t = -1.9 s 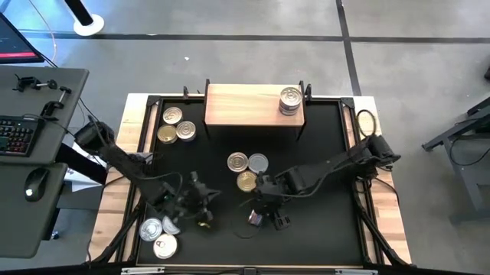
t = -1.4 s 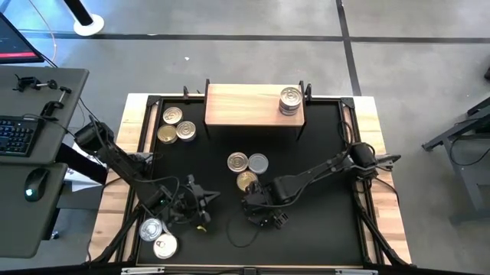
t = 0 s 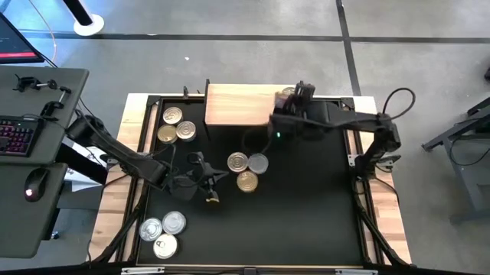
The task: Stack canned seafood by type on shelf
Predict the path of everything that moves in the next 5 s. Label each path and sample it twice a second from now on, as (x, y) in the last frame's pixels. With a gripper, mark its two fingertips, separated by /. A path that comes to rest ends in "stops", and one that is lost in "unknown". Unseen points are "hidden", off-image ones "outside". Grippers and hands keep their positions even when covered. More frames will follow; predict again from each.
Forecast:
left gripper: (228, 172)/(228, 174) (232, 178)/(232, 180) (232, 178)/(232, 180) (232, 178)/(232, 180) (232, 178)/(232, 180) (232, 178)/(232, 180) (232, 178)/(232, 180) (232, 178)/(232, 180) (226, 172)/(226, 174) (222, 162)/(222, 168) (230, 150)/(228, 167)
right gripper: (286, 90)/(280, 110) (292, 84)/(286, 104) (292, 83)/(286, 102) (292, 83)/(286, 103) (292, 84)/(286, 104) (292, 84)/(286, 104) (293, 84)/(286, 104) (293, 81)/(287, 107) (288, 88)/(280, 117) (286, 117)/(282, 147) (296, 169)/(306, 197)

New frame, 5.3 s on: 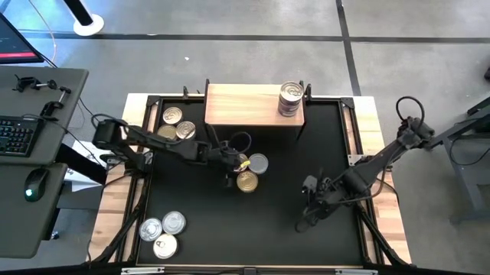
silver-lidded seafood can with purple label: (238, 162) (236, 163) (230, 198) (225, 218) (224, 218) (229, 216) (242, 215) (256, 215) (255, 215) (252, 217) (249, 215)
left gripper: (238, 150)/(235, 175) (238, 154)/(234, 174) (234, 188)/(225, 207) (232, 208)/(220, 227) (224, 204)/(212, 224) (218, 204)/(209, 220) (233, 202)/(227, 217) (243, 200)/(238, 215) (248, 203)/(239, 222) stops
right gripper: (306, 182)/(320, 205) (302, 184)/(315, 208) (298, 183)/(311, 209) (296, 183)/(308, 209) (293, 185)/(305, 212) (286, 192)/(299, 218) (278, 197)/(292, 222) (269, 198)/(282, 222) (256, 196)/(267, 221) stops

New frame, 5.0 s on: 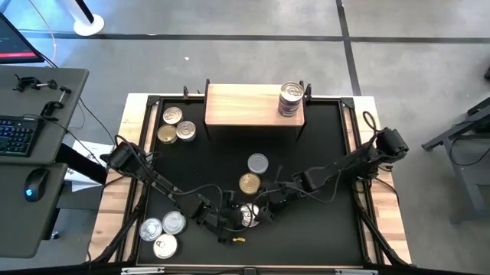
silver-lidded seafood can with purple label: (249, 215) (247, 215) (246, 215) (242, 214) (235, 214) (236, 213) (236, 212) hidden hidden hidden (245, 131)
left gripper: (245, 204)/(236, 224) (243, 203)/(233, 223) (240, 203)/(231, 223) (237, 202)/(228, 222) (232, 202)/(222, 222) (217, 206)/(209, 220) (201, 208)/(200, 213) (201, 201)/(200, 203) (199, 197)/(198, 200) (198, 194)/(197, 196) (207, 191)/(206, 193)
right gripper: (254, 199)/(265, 222) (252, 199)/(262, 222) (249, 200)/(259, 222) (246, 201)/(254, 223) (240, 202)/(247, 224) (234, 202)/(239, 223) (231, 196)/(235, 216) (226, 183)/(230, 202) (226, 169)/(228, 189) (225, 156)/(226, 176) (245, 121)/(242, 141)

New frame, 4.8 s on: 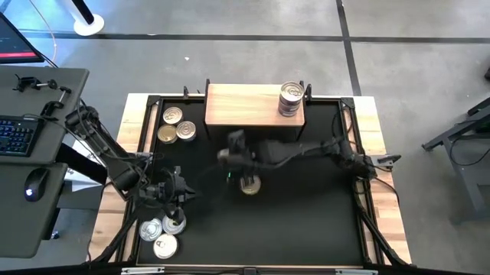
silver-lidded seafood can with purple label: (227, 158) (273, 91) hidden (292, 85) (292, 85) hidden hidden hidden hidden (293, 87) (293, 87)
left gripper: (197, 192)/(196, 194) (221, 189)/(221, 191) (232, 180)/(232, 182) (234, 180)/(234, 182) (234, 180)/(234, 182) (234, 180)/(234, 182) (232, 180)/(232, 182) (221, 173)/(221, 174) (191, 137)/(193, 141) (191, 121)/(191, 142) (188, 121)/(189, 142)
right gripper: (225, 148)/(225, 168) (275, 81)/(268, 100) (299, 76)/(292, 95) (294, 75)/(288, 95) (294, 75)/(288, 95) (296, 75)/(287, 97) (297, 74)/(287, 100) (297, 72)/(286, 101) (299, 75)/(289, 105) (290, 128)/(292, 159) (288, 146)/(293, 175)

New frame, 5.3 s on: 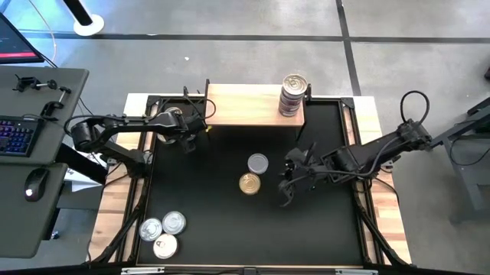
silver-lidded seafood can with purple label: hidden hidden (191, 157) hidden (257, 210) (262, 213) (263, 214) (263, 214) (262, 214) stops
left gripper: (186, 121)/(188, 142) (184, 128)/(184, 147) (192, 147)/(190, 167) (213, 177)/(206, 196) (252, 197)/(243, 216) (265, 203)/(256, 222) (262, 203)/(253, 222) (259, 203)/(250, 222) (258, 203)/(249, 222) (254, 204)/(246, 222) (246, 207)/(238, 225)
right gripper: (286, 157)/(293, 184) (286, 161)/(294, 189) (286, 163)/(294, 191) (293, 176)/(304, 202) (302, 199)/(318, 221) (291, 211)/(309, 233) (294, 201)/(309, 224) (286, 194)/(298, 218) (272, 199)/(282, 223) (266, 201)/(275, 223) (261, 203)/(269, 224)

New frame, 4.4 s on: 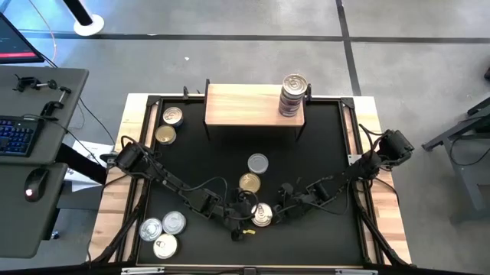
silver-lidded seafood can with purple label: (261, 215) (259, 215) (257, 215) (255, 215) hidden hidden (256, 149) (289, 85) (294, 72) (293, 73) (291, 76)
left gripper: (256, 203)/(247, 222) (248, 207)/(240, 224) (240, 210)/(232, 227) (232, 214)/(224, 230) (224, 218)/(217, 230) (209, 182)/(208, 187) (204, 161)/(205, 162) stops
right gripper: (267, 201)/(276, 223) (262, 202)/(270, 224) (256, 204)/(264, 224) (251, 204)/(258, 224) (248, 201)/(255, 221) (245, 187)/(250, 206) (255, 140)/(255, 159) (292, 76)/(284, 95) (298, 64)/(289, 83) (297, 65)/(287, 84) (294, 68)/(285, 86)

